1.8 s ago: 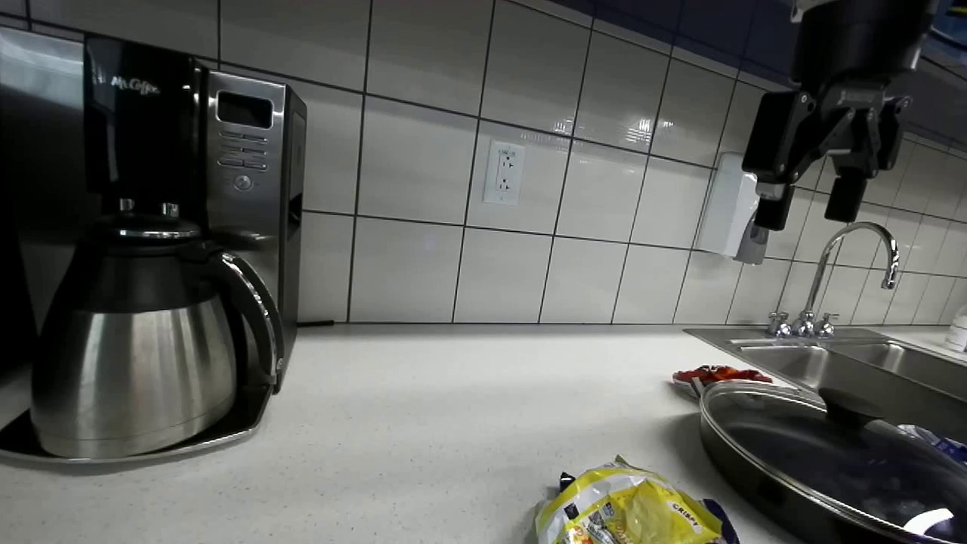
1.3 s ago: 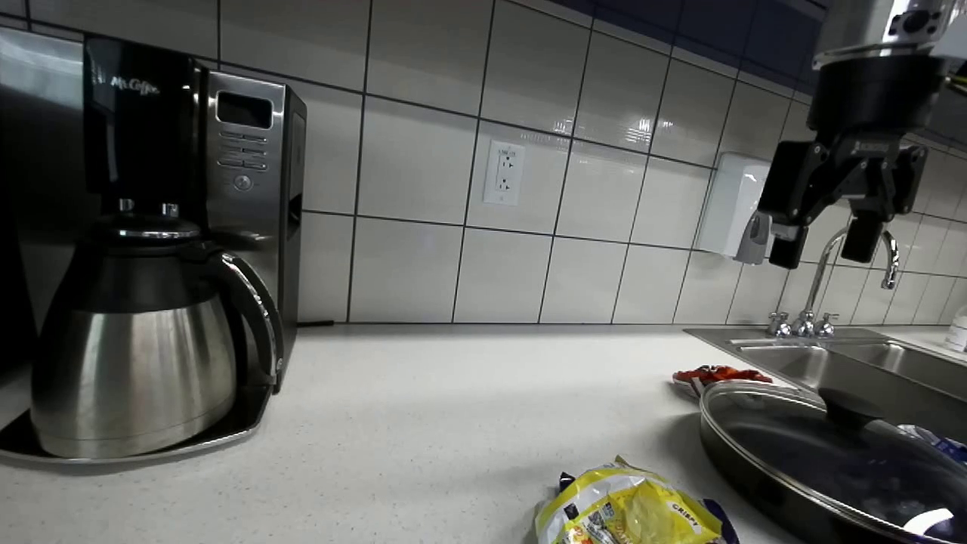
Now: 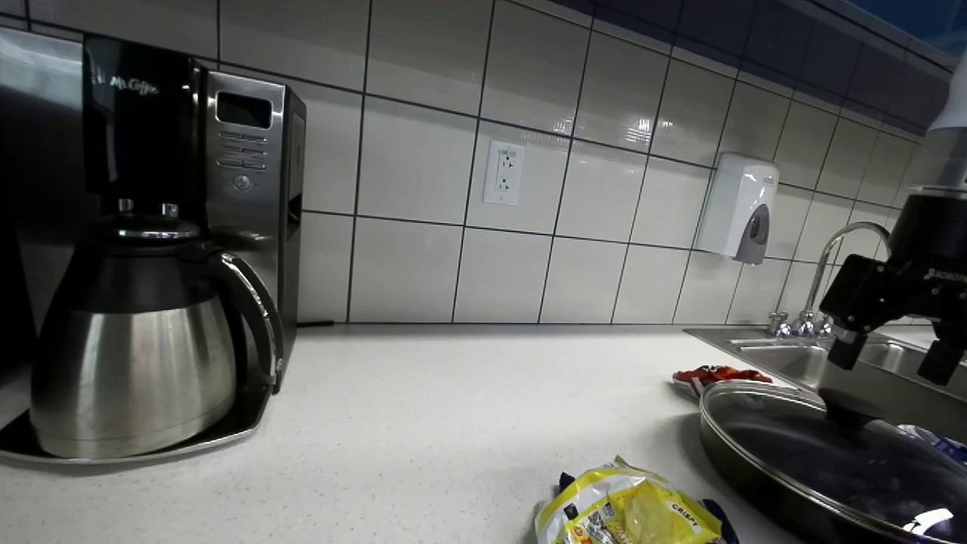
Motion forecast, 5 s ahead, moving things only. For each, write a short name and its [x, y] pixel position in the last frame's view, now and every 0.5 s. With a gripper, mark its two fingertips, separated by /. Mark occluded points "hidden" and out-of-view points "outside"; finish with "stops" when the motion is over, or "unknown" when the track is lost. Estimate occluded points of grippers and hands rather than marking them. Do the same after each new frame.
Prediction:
glass lid with black knob: [840, 459] [840, 459] [840, 459] [840, 459] [840, 459] [839, 457] [835, 447] [822, 423] [788, 399] [730, 388] [671, 378]
gripper: [926, 379]/[842, 366] [934, 399]/[849, 382] [921, 420]/[837, 403] [904, 421]/[823, 405] [876, 419]/[818, 408] [872, 418]/[819, 408] [869, 403]/[815, 395] [847, 379]/[794, 371] [801, 347]/[751, 340] [732, 336]/[686, 332] [681, 333]/[636, 332]

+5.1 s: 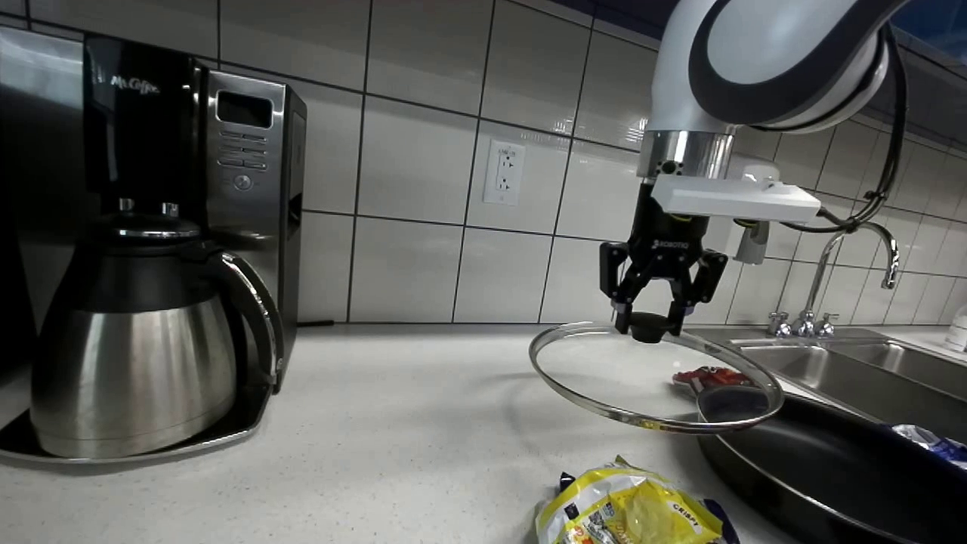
glass lid with black knob: [656, 375] [610, 377] [580, 384] [571, 390] [563, 396] [559, 400] [559, 404] stops
gripper: [669, 333]/[624, 332] [627, 336]/[582, 335] [599, 344]/[554, 342] [588, 353]/[545, 351] [584, 358]/[541, 354] [582, 367]/[540, 361] [584, 375]/[543, 367] [583, 376]/[542, 367] [582, 376]/[541, 367] [584, 356]/[524, 342] [565, 335]/[501, 319]

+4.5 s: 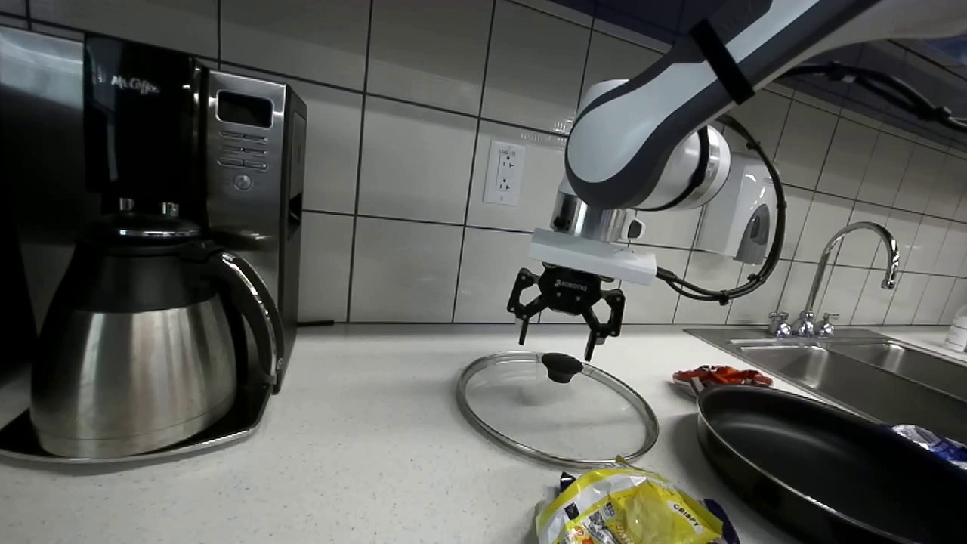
gripper: [585, 358]/[525, 344] [566, 335]/[503, 319] [564, 342]/[492, 327] [587, 353]/[503, 339] [600, 382]/[505, 366] [622, 431]/[513, 409] [664, 491]/[542, 458] [662, 498]/[544, 458] [657, 498]/[547, 459] [629, 497]/[528, 459] [626, 501]/[526, 460]

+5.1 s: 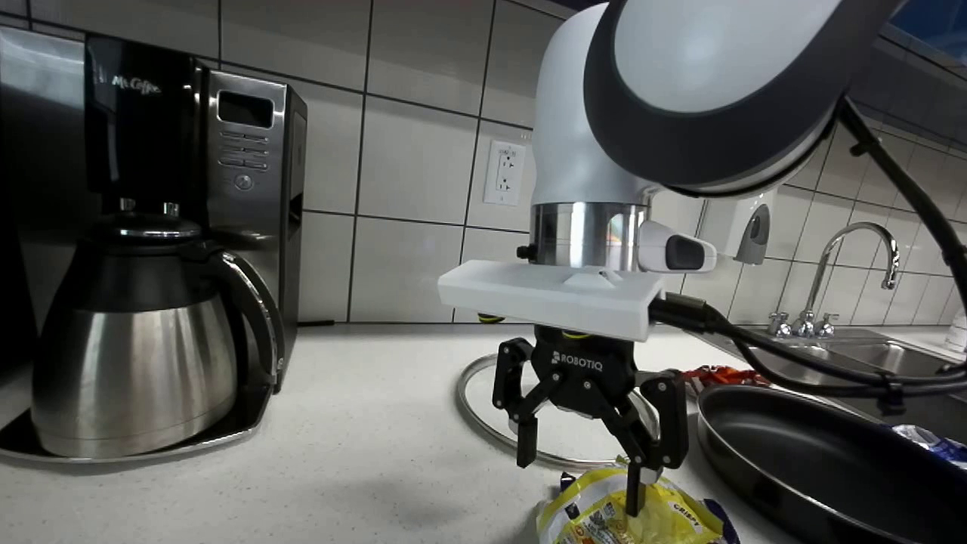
yellow snack bag: [629, 515] [629, 515] [629, 515] [623, 515] [607, 511] [579, 489] [582, 437] [649, 408] [738, 408] [826, 417] [904, 428]
gripper: [629, 504]/[529, 463] [644, 514]/[543, 472] [649, 513]/[550, 472] [625, 517]/[569, 493] [589, 500]/[588, 500] [566, 469]/[565, 469] [562, 401]/[561, 400] [633, 375]/[633, 375] [739, 376]/[738, 376] [836, 384]/[835, 384] [907, 402]/[906, 402]

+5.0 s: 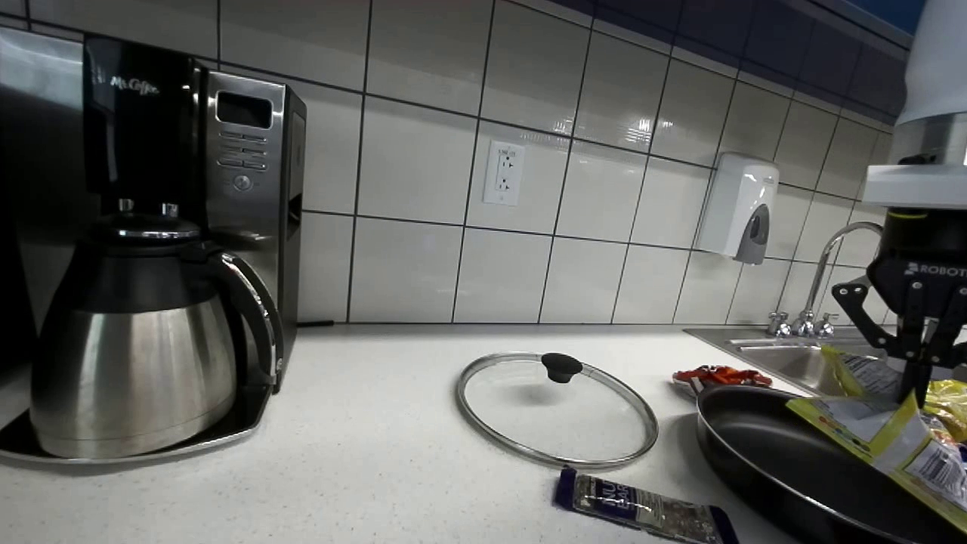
yellow snack bag: [904, 428] [900, 430] [866, 447] [840, 471] stops
gripper: [907, 402]/[906, 402] [900, 401]/[899, 400] [869, 423]/[868, 423] [856, 472]/[855, 472] [844, 491]/[843, 490] [863, 498]/[819, 482] [888, 470]/[780, 431] [891, 413]/[779, 373] [904, 402]/[792, 363] [908, 402]/[795, 364] [911, 397]/[805, 361]

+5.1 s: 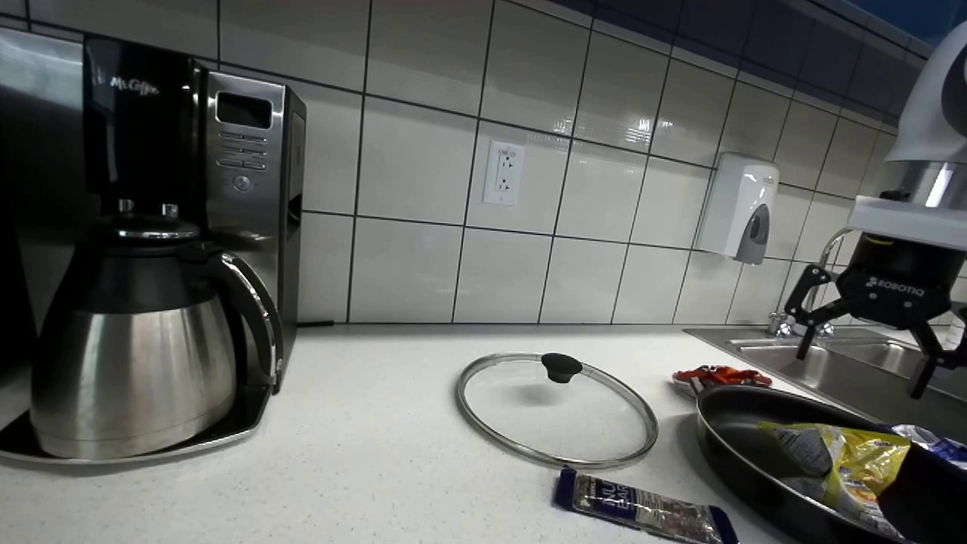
gripper: [907, 394]/[804, 360] [868, 376]/[780, 346] [832, 370]/[755, 343] [798, 369]/[731, 344] [767, 370]/[706, 347] [745, 371]/[688, 349] [738, 378]/[682, 356] [732, 381]/[682, 362] [715, 380]/[697, 372] [710, 372]/[710, 372] [716, 349]/[715, 348]

